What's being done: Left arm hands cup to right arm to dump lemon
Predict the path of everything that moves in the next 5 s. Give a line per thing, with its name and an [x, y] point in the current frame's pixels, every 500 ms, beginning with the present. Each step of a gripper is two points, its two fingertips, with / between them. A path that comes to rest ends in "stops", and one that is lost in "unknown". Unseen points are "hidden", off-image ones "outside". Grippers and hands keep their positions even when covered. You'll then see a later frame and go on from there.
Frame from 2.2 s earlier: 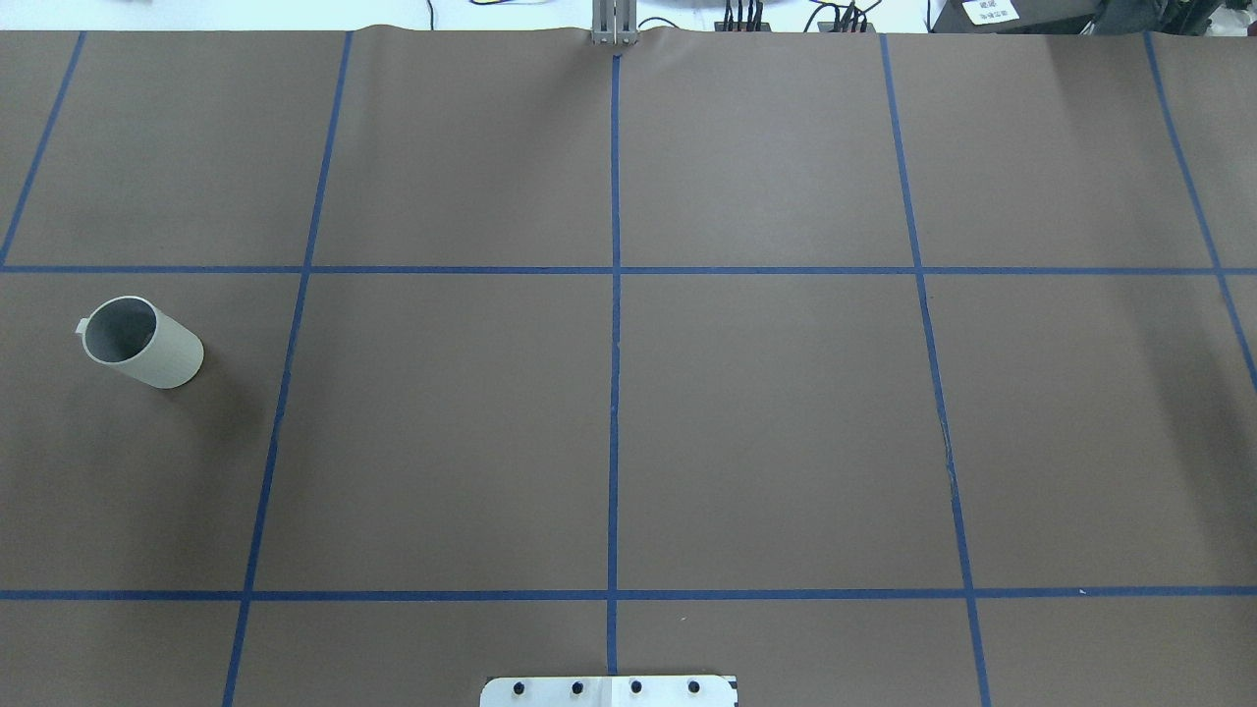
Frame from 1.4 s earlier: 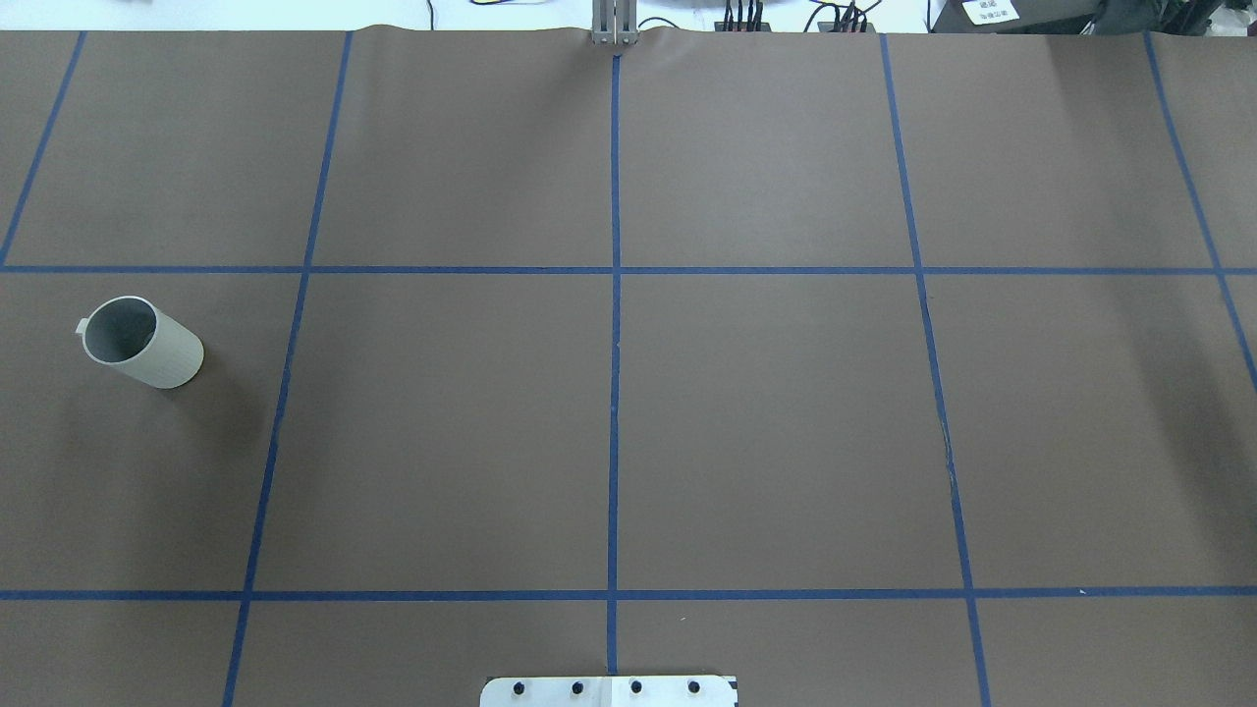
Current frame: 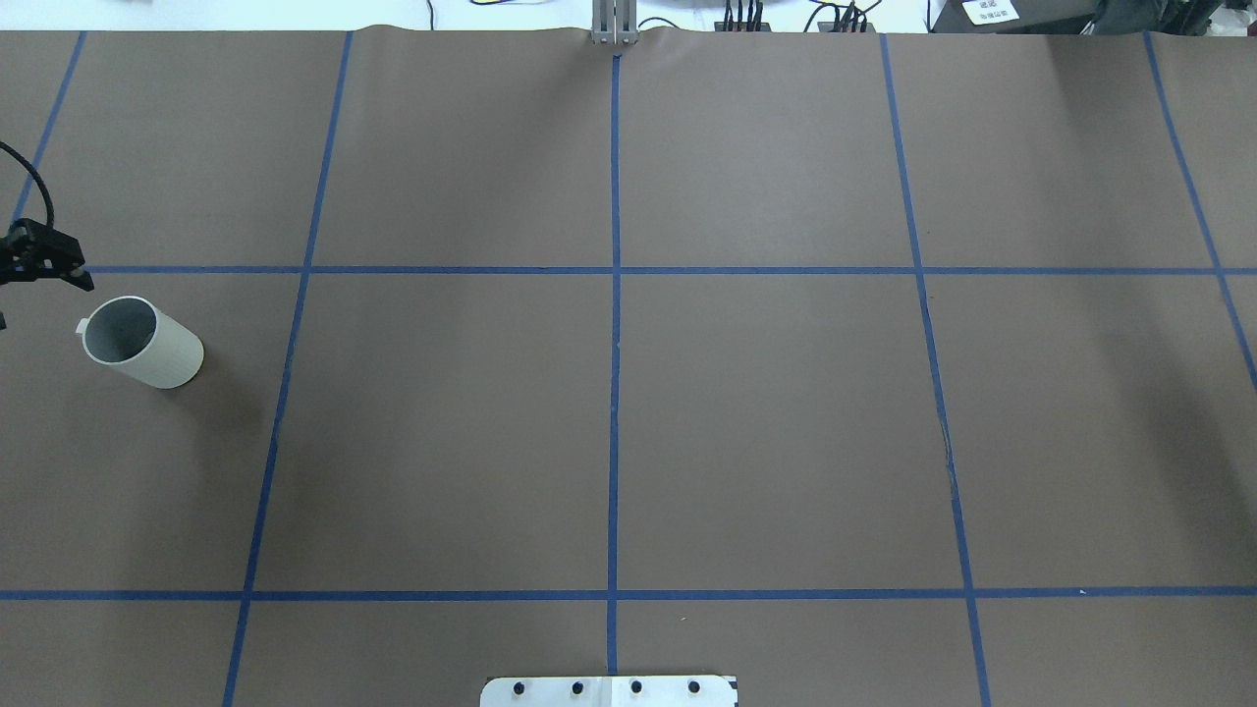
white mug: [141, 342] [141, 342] [141, 342] [144, 341] [147, 340] [153, 321] [190, 255] [268, 179] [385, 163] [500, 166] [570, 200]
robot's left gripper: [5, 319]/[86, 285] [30, 357]/[110, 320] [43, 364]/[115, 332] [70, 359]/[109, 342] [97, 355]/[112, 349] [103, 336]/[106, 334] [139, 270]/[142, 268] [228, 193]/[230, 191] [350, 162]/[352, 160] [467, 179]/[470, 176] [543, 216]/[546, 214]
robot's right gripper: outside outside outside outside outside [1252, 150]/outside [1148, 116]/[1212, 93] [914, 111]/[978, 75] [721, 212]/[782, 170] [629, 288]/[689, 238] [594, 306]/[656, 252]

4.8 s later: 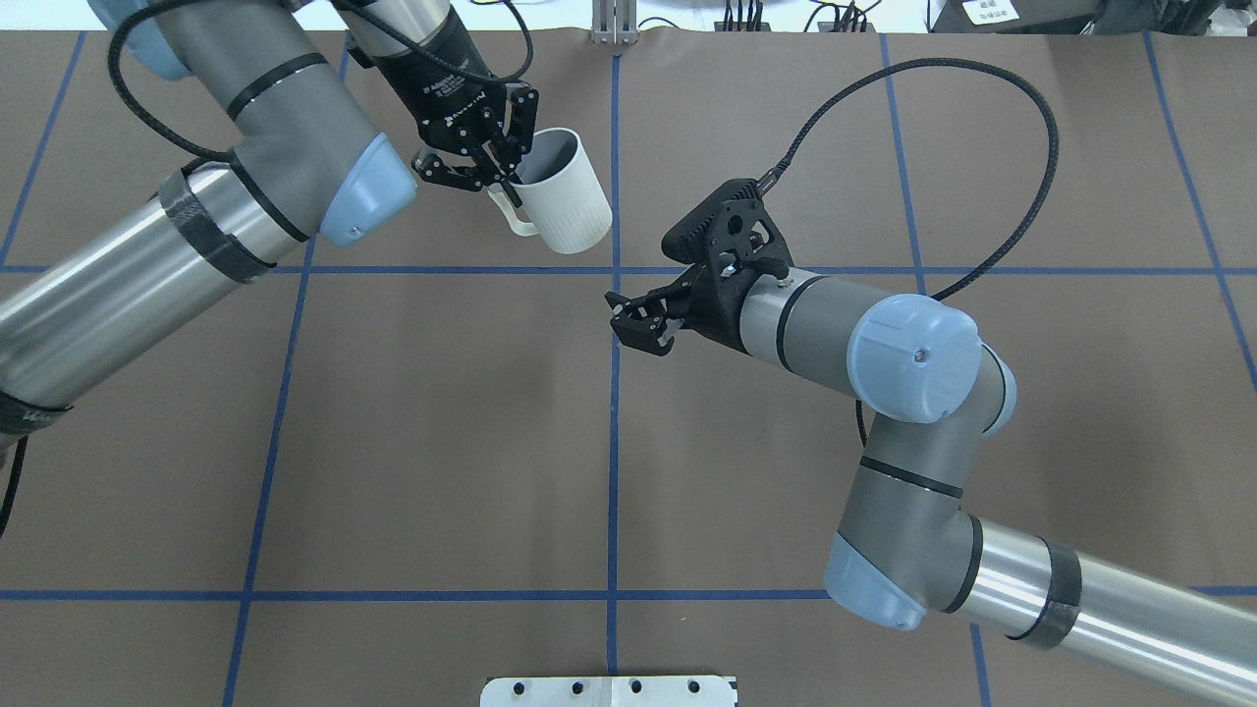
white mug: [558, 190] [590, 215] [594, 223] [596, 229] [598, 234] [605, 238] [611, 245] [612, 252] stops
robot's left gripper: [520, 202]/[523, 200] [555, 227]/[558, 225] [559, 231]/[562, 229] [559, 241]/[562, 239] [561, 244]/[564, 242] [565, 248]/[569, 245] [573, 258]/[576, 256] [574, 269]/[578, 267] [566, 278]/[570, 276] stops

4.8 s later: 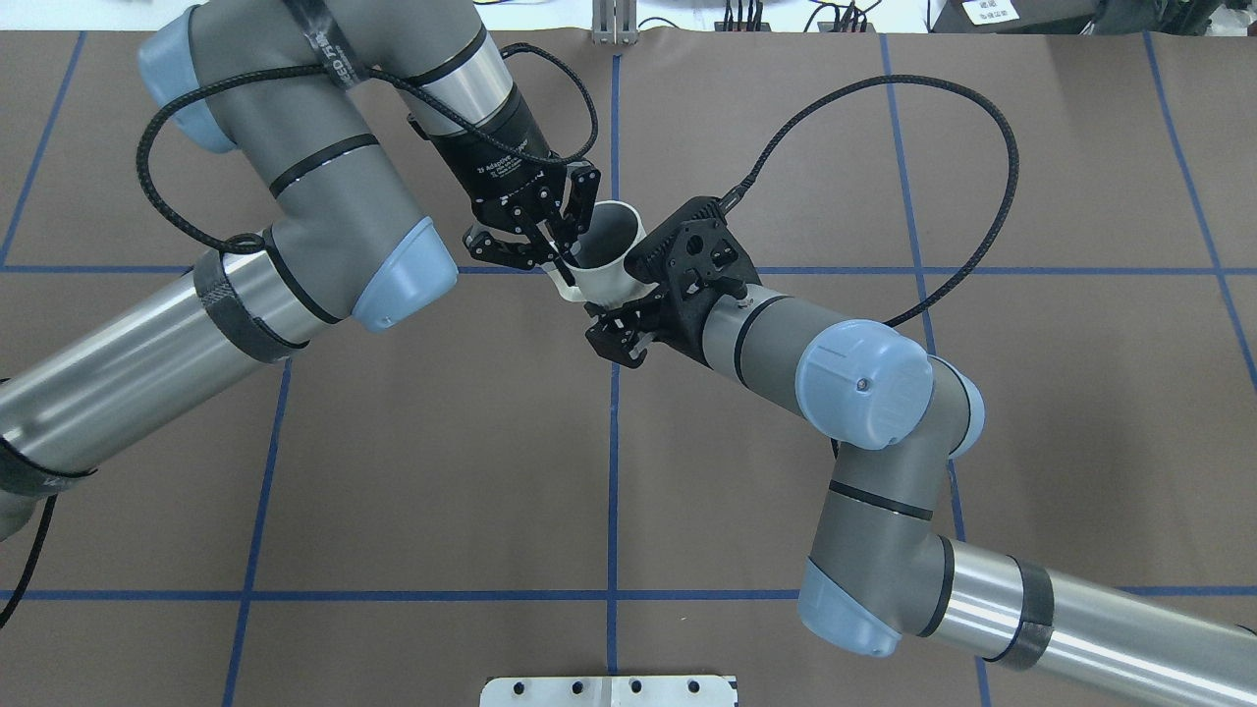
white mug: [609, 255] [611, 257] [611, 254] [621, 249] [740, 222] [955, 202] [1199, 221] hidden hidden hidden hidden
robot's left gripper: [572, 280]/[575, 278] [575, 283]/[579, 281] [565, 291]/[597, 270] [530, 284]/[609, 231] [489, 230]/[565, 177] [465, 221]/[540, 169] [430, 210]/[503, 161] [388, 171]/[465, 133] [279, 164]/[360, 149] [228, 181]/[310, 180] [228, 181]/[310, 181]
robot's right gripper: [589, 307]/[652, 254] [589, 307]/[651, 254] [590, 303]/[649, 256] [597, 301]/[656, 254] [706, 268]/[768, 234] [913, 240]/[979, 221] [1145, 250]/[1210, 238] outside outside outside outside

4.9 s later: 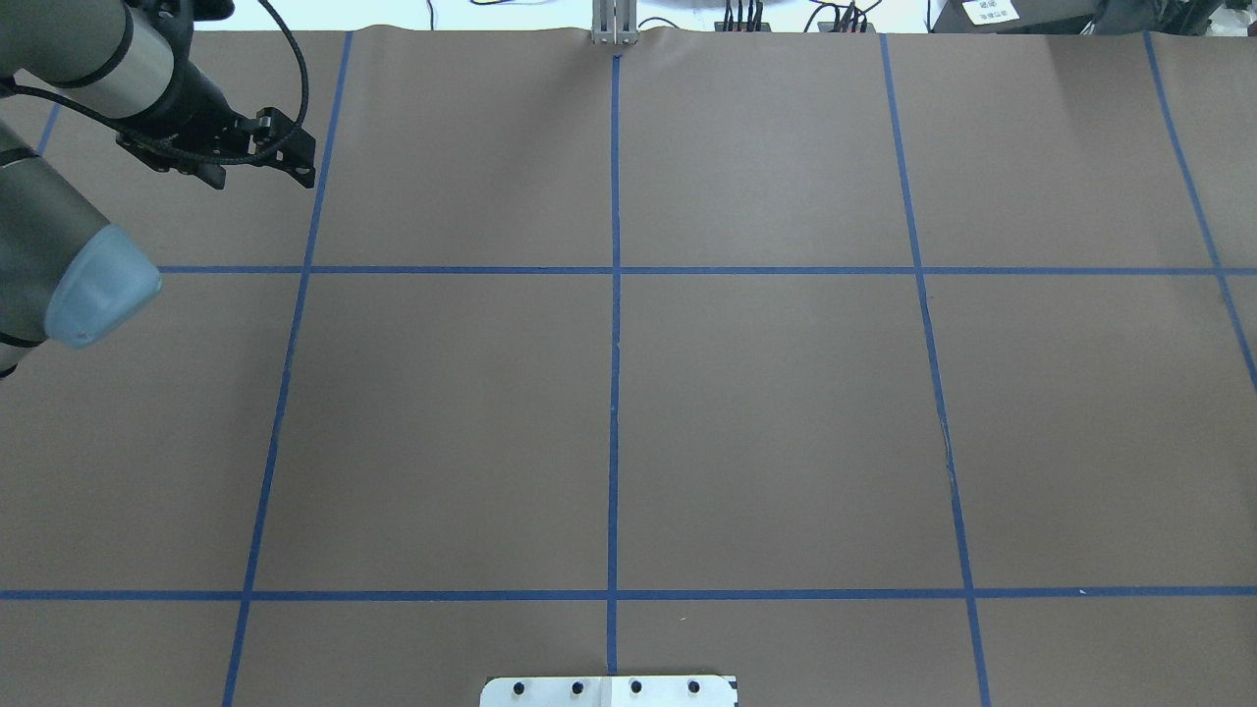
robot's left gripper: [227, 181]/[309, 181] [231, 184]/[313, 183] [235, 184]/[317, 183] [237, 185]/[319, 184] [239, 186]/[321, 186] [239, 186]/[321, 186] [239, 183]/[321, 185] [245, 187]/[326, 189] [250, 188]/[332, 190] [252, 182]/[335, 184] [253, 177]/[338, 181]

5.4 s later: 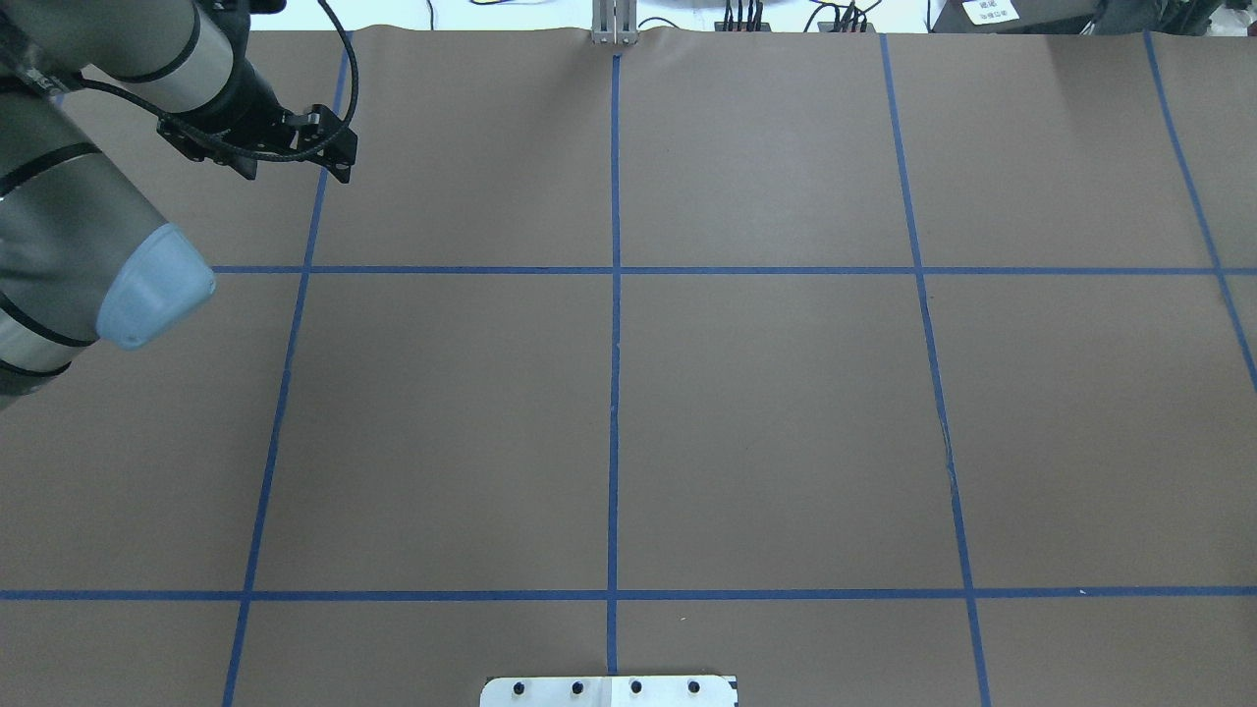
white mug: hidden hidden hidden hidden hidden hidden hidden hidden [1199, 99] [1029, 91] [918, 118]
robot's left gripper: [259, 172]/[344, 175] [264, 166]/[350, 170] [264, 166]/[350, 170] [264, 167]/[350, 171] [264, 168]/[350, 171] [265, 169]/[351, 172] [266, 172]/[352, 175] [267, 178]/[352, 181] [275, 192]/[360, 194] [330, 206]/[413, 197] [423, 188]/[497, 156]
robot's right gripper: outside outside outside outside outside outside outside outside [1200, 126]/outside [986, 137]/[1051, 104] [808, 158]/[878, 128]

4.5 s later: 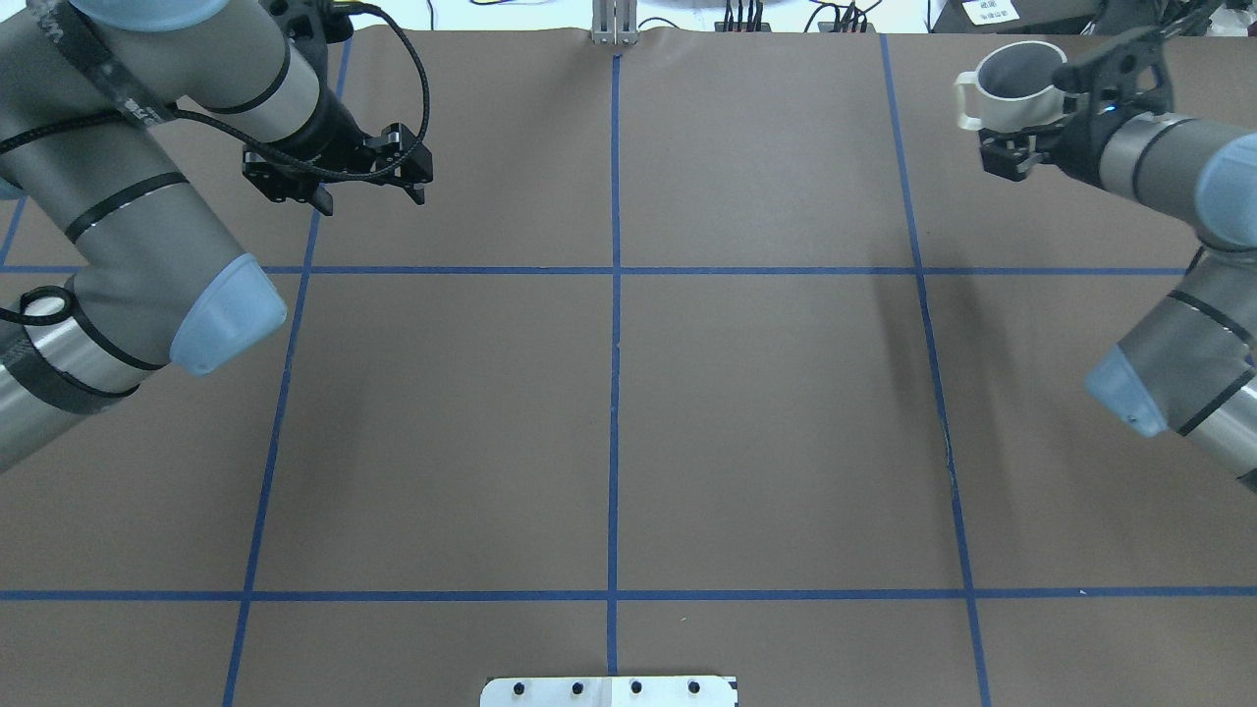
white mug: [1017, 90] [911, 120] [804, 150] [698, 180] [689, 180] stops
robot's left gripper: [336, 205]/[419, 195] [430, 188]/[503, 155] [495, 198]/[567, 143] [537, 185]/[610, 118] [576, 185]/[648, 122] [605, 223]/[675, 167] [618, 237]/[679, 189] [624, 234]/[673, 197] [635, 229]/[673, 200] [641, 226]/[672, 203] [644, 224]/[672, 203]
robot's right gripper: [973, 137]/[1038, 104] [799, 161]/[869, 131] [709, 212]/[782, 179] [681, 235]/[754, 201] [669, 234]/[742, 200] stops

